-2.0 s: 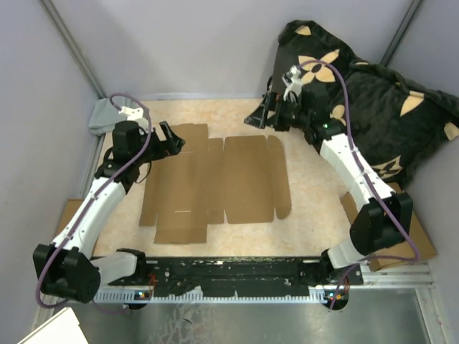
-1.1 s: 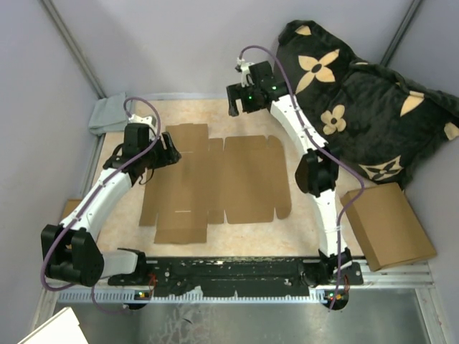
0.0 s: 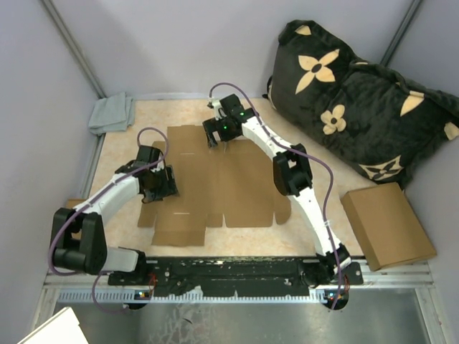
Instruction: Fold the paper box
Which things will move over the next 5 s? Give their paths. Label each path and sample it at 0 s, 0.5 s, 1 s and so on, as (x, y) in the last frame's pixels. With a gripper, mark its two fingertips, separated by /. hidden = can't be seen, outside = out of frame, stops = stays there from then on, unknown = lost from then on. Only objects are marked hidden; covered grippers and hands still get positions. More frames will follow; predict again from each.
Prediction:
robot's left gripper: (163, 199)/(178, 194) (165, 200)/(179, 196) (165, 199)/(179, 195) (166, 196)/(180, 192) (169, 193)/(183, 189) (169, 193)/(182, 189) (169, 193)/(182, 189) (169, 194)/(182, 190) (169, 194)/(181, 190) (170, 193)/(182, 189) (172, 193)/(184, 189)
robot's right gripper: (209, 147)/(226, 139) (207, 147)/(223, 140) (209, 147)/(222, 140) (213, 150)/(224, 143) (212, 175)/(221, 169) (212, 155)/(224, 150) (219, 136)/(235, 133) (219, 150)/(232, 147) (210, 164)/(222, 159) (212, 175)/(224, 171) (214, 158)/(225, 156)

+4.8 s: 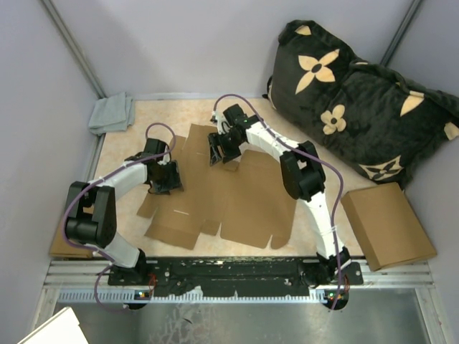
brown cardboard box blank: (217, 191) (221, 189) (224, 188) (224, 188) (224, 188) (224, 188) (223, 183) (221, 179) (220, 175) stops
robot's left gripper: (171, 193)/(183, 189) (175, 193)/(186, 188) (178, 192)/(188, 187) (179, 186)/(188, 182) (180, 189)/(189, 185) (180, 193)/(189, 189) stops
robot's right gripper: (212, 165)/(223, 162) (218, 153)/(231, 151) (221, 150)/(224, 148) (216, 222)/(218, 221) (208, 234)/(210, 232) (211, 237)/(213, 235) (217, 230)/(220, 228) (227, 209)/(229, 207) (230, 189)/(233, 188) (234, 183)/(237, 181) (256, 154)/(260, 153)

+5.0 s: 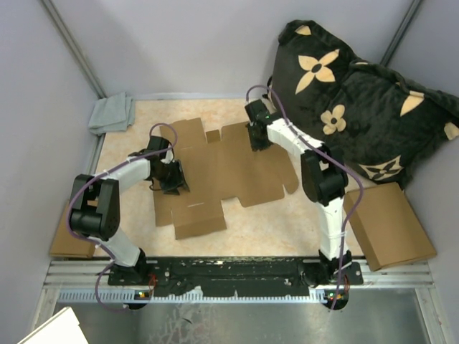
brown cardboard box blank: (219, 174) (226, 178) (233, 183) (233, 182) (231, 183) (230, 184) stops
robot's left gripper: (178, 193)/(187, 189) (181, 183)/(190, 180) (191, 165)/(199, 162) (186, 153)/(195, 149) (182, 174)/(191, 170) (185, 182)/(194, 178) (186, 167)/(197, 163) (171, 147)/(184, 140) (170, 151)/(181, 142) (168, 153)/(179, 145) (170, 147)/(179, 141)
robot's right gripper: (256, 150)/(259, 150) (262, 190)/(266, 189) (230, 223)/(234, 221) (261, 176)/(264, 176) (273, 204)/(276, 204) (246, 222)/(249, 221) (220, 220)/(224, 218) (238, 115)/(256, 114) (233, 129)/(250, 127) (238, 128)/(256, 127) (239, 128)/(256, 127)

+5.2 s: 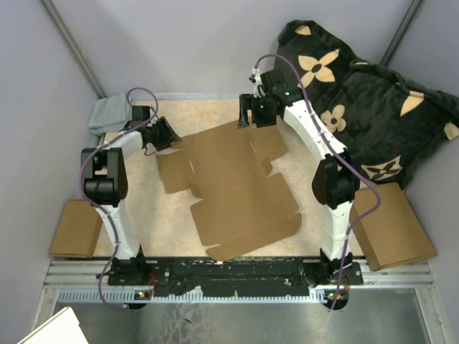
brown cardboard box blank: (230, 187) (230, 187) (226, 192) (220, 202) (218, 207) stops
robot's left gripper: (171, 145)/(179, 139) (176, 144)/(180, 141) (177, 142)/(177, 142) (177, 141)/(177, 141) (179, 148)/(179, 148) (182, 148)/(182, 148) (185, 145)/(188, 144) (189, 147)/(193, 145) (194, 151)/(198, 149) (185, 143)/(189, 141) (175, 135)/(180, 134)
robot's right gripper: (240, 127)/(257, 126) (240, 126)/(258, 125) (243, 122)/(261, 123) (249, 130)/(265, 133) (250, 142)/(261, 144) (242, 143)/(253, 144) (236, 140)/(247, 141) (232, 148)/(243, 150) (232, 148)/(243, 150) (233, 133)/(247, 134) (248, 127)/(262, 128)

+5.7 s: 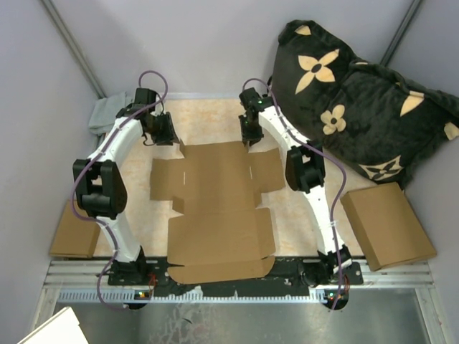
brown cardboard box blank: (219, 209) (220, 208) (218, 204) (218, 196) (217, 195) (215, 197) (214, 199) (216, 201) (225, 202) stops
robot's left gripper: (173, 143)/(178, 142) (184, 128)/(190, 125) (194, 120)/(200, 114) (196, 136)/(201, 128) (186, 122)/(196, 117) (187, 123)/(199, 125) (197, 129)/(207, 137) (199, 133)/(207, 140) (206, 146)/(206, 146) (206, 141)/(206, 141) (201, 156)/(201, 156)
robot's right gripper: (246, 145)/(250, 145) (252, 145)/(252, 145) (247, 135)/(247, 135) (245, 129)/(245, 129) (246, 132)/(247, 132) (246, 136)/(246, 136) (244, 138)/(244, 138) (246, 140)/(246, 140) (242, 141)/(259, 136) (255, 115)/(275, 116) (271, 118)/(288, 122)

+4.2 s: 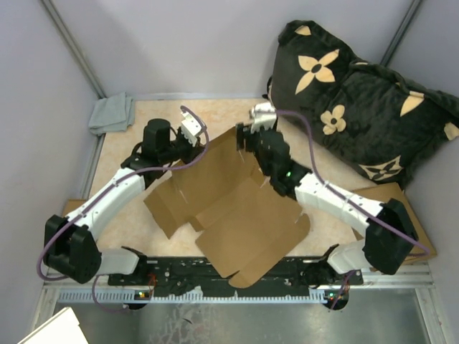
robot's left gripper: (205, 147)/(205, 147) (205, 147)/(205, 147) (200, 156)/(200, 156) (204, 153)/(204, 153) (204, 152)/(204, 152) (205, 150)/(205, 150) (201, 147)/(201, 147) (204, 153)/(204, 153) (205, 160)/(205, 160) stops
robot's right gripper: (239, 127)/(259, 123) (259, 122)/(278, 124) (266, 123)/(281, 125) (252, 138)/(263, 137) (250, 146)/(260, 144) (249, 146)/(258, 145) (247, 142)/(256, 141) (246, 153)/(254, 151) (245, 155)/(253, 150) (242, 156)/(249, 149) (235, 158)/(242, 149)

